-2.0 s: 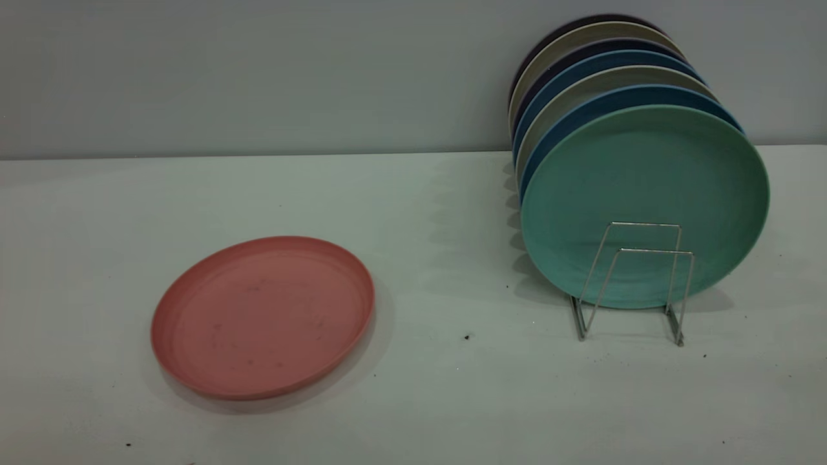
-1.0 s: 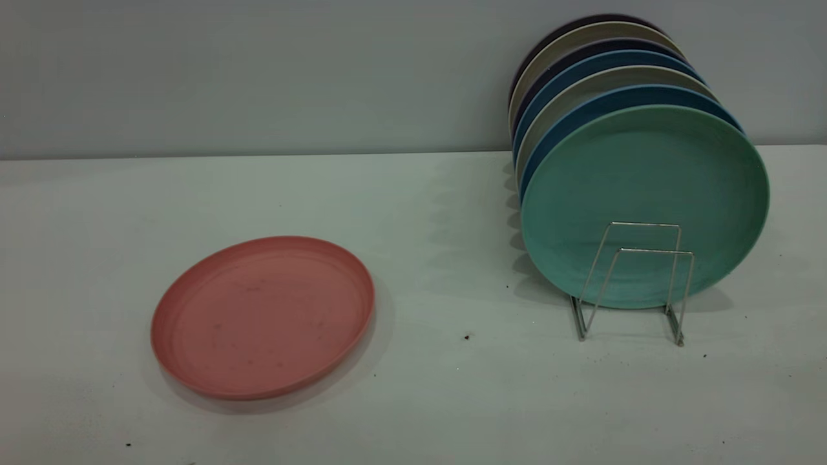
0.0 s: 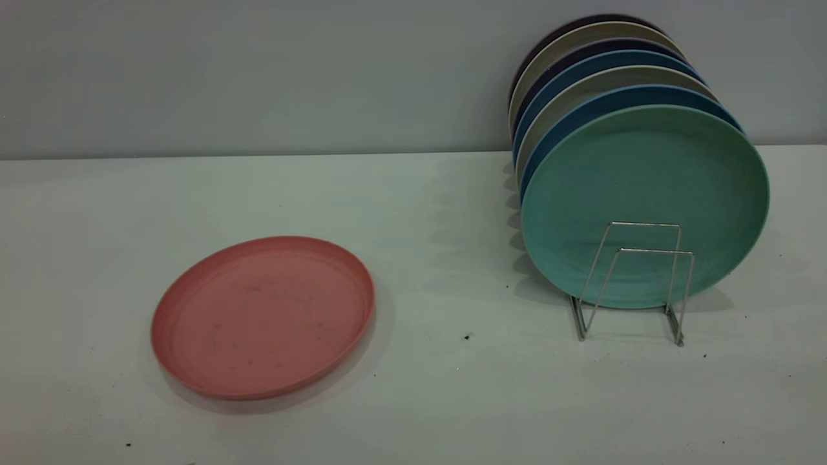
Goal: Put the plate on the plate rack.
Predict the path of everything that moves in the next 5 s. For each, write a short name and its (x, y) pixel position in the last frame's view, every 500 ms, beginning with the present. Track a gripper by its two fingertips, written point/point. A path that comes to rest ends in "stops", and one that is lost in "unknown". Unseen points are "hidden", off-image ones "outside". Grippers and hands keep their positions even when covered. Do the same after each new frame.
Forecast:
pink plate: (262, 316) (262, 316) (262, 316) (262, 316) (262, 316) (264, 316) (284, 295) (313, 263) (349, 236) (410, 230) (471, 224)
robot's left gripper: outside outside outside (35, 256)/(81, 246) (116, 329)/(152, 314) (163, 342)/(193, 324) (177, 332)/(179, 331) (181, 223)/(181, 223) (266, 221)/(267, 221) (301, 194)/(302, 194) (363, 197)/(364, 197)
robot's right gripper: outside outside outside (816, 192)/outside (784, 202)/(825, 202) (784, 195)/(826, 195) (783, 191)/(825, 191) (714, 190)/(750, 201) (602, 203)/(633, 218) (586, 174)/(615, 190) (578, 166)/(606, 185)

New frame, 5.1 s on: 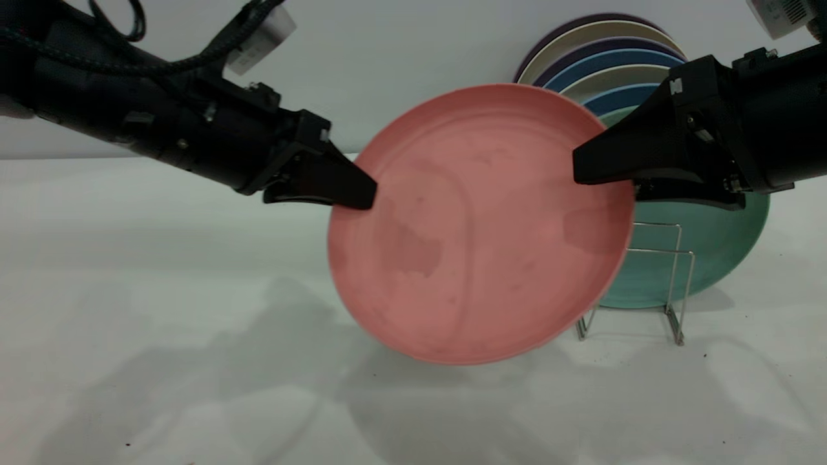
pink plate: (481, 223) (557, 201) (624, 224) (687, 188) (697, 105) (679, 122) (671, 165) (663, 207) (658, 232) stops
robot's left gripper: (373, 196)/(373, 196) (420, 147)/(421, 146) (347, 143)/(359, 137) (210, 148)/(227, 136) (204, 150)/(221, 138) (203, 151)/(221, 139) (203, 151)/(220, 139) (200, 151)/(219, 140) (178, 169)/(200, 157) outside/(13, 219) outside
robot's right gripper: (579, 167)/(607, 185) (585, 175)/(600, 184) (668, 209)/(676, 207) (734, 163)/(734, 151) (730, 49)/(730, 36) (704, 84)/(705, 72) (692, 148)/(691, 138) (685, 167)/(684, 148) (684, 124)/(695, 102) (796, 127)/outside outside

